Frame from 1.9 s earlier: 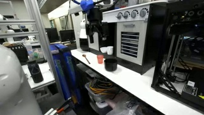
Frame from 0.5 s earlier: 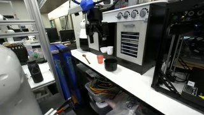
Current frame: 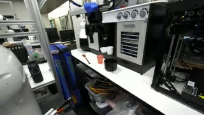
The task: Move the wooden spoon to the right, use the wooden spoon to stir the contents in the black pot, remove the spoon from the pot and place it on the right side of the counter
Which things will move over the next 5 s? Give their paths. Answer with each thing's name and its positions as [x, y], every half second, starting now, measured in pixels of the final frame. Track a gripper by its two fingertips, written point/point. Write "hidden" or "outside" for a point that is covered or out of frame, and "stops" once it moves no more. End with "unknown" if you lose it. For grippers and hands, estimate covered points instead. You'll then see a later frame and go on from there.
gripper: [105, 44]/[93, 43] [105, 42]/[93, 43] [102, 43]/[92, 44] [99, 44]/[90, 45] [94, 45]/[86, 46] [91, 47]/[84, 48] [91, 47]/[84, 48] [91, 47]/[84, 49] [92, 52]/[84, 53] [89, 55]/[83, 56] [87, 55]/[81, 57]

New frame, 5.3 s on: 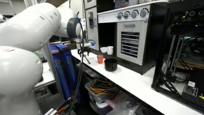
gripper: [88, 56]/[81, 57] [89, 56]/[83, 58] [89, 57]/[83, 58] [89, 58]/[83, 59] [89, 59]/[83, 60] [87, 60]/[85, 60] [87, 60]/[86, 60] [89, 58]/[88, 59] [88, 58]/[87, 59] [89, 60]/[88, 60] [90, 61]/[89, 62]

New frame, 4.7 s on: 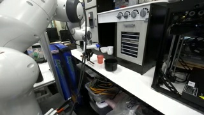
wooden spoon: [87, 59] [89, 61] [91, 62] [92, 63] [93, 64] [94, 65] stops
gripper: [89, 60]/[88, 60] [90, 62]/[89, 62] [92, 62]/[91, 63] [94, 63]/[93, 64] [96, 64]/[95, 64] [98, 63]/[93, 64] [98, 59]/[91, 61] stops

